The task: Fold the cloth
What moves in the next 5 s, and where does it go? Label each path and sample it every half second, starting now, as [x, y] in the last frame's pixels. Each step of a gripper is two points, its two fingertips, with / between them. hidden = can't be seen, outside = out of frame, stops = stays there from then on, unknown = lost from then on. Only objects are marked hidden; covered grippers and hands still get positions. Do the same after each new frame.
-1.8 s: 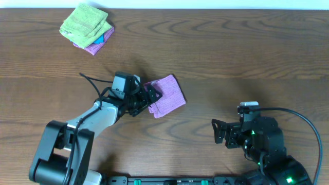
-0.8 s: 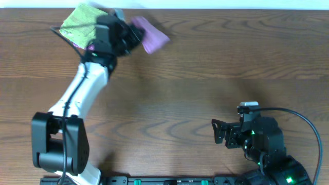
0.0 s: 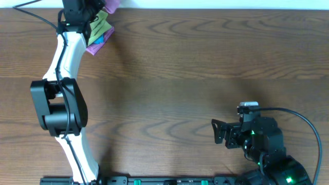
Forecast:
folded purple cloth: [108, 1] [100, 7] [91, 13] [88, 15] [85, 17] [85, 18] [85, 18] [84, 19] stops
robot's left gripper: outside [86, 1]/[87, 1] [83, 17]/[83, 17] [77, 30]/[87, 20] [65, 41]/[80, 25] [59, 34]/[75, 19] [57, 18]/[62, 14] [70, 16]/[71, 15] [73, 25]/[74, 25] [68, 28]/[79, 19] [56, 24]/[76, 9]

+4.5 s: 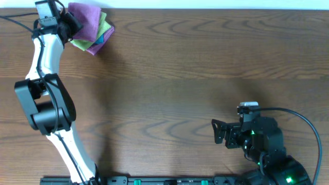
robot's left gripper: [68, 28]/[79, 19] [56, 24]/[76, 9] [57, 43]/[79, 28] [54, 54]/[81, 43] [54, 64]/[82, 56] [68, 95]/[96, 91] [74, 112]/[102, 110] [79, 122]/[105, 121] [80, 128]/[107, 127] [82, 134]/[108, 132] [83, 137]/[108, 135]

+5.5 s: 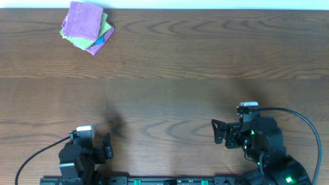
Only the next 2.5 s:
robot's right gripper: [213, 121]/[238, 120] [214, 125]/[240, 123] [233, 124]/[261, 126] [235, 131]/[263, 133] stops

